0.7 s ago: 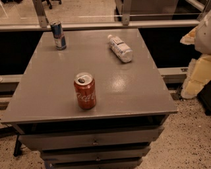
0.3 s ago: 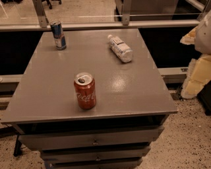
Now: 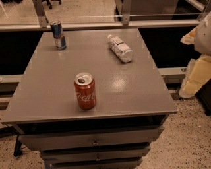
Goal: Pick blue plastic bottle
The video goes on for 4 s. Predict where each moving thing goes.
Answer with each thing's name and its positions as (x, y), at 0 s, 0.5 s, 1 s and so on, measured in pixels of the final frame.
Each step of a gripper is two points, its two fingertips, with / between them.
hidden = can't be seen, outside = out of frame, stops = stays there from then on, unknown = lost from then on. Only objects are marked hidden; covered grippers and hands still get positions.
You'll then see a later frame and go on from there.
clear plastic bottle with blue and white label: (121, 49) (121, 49) (121, 49) (121, 49) (121, 49) (121, 49) (121, 48) (122, 44) (125, 35)
robot gripper: (184, 95)/(182, 41) (166, 83)/(174, 36) (150, 72)/(163, 34) (136, 61)/(151, 32) (121, 50)/(140, 31) (118, 53)/(136, 38) (119, 53)/(132, 42) (123, 49)/(130, 42) (127, 42)/(134, 34)

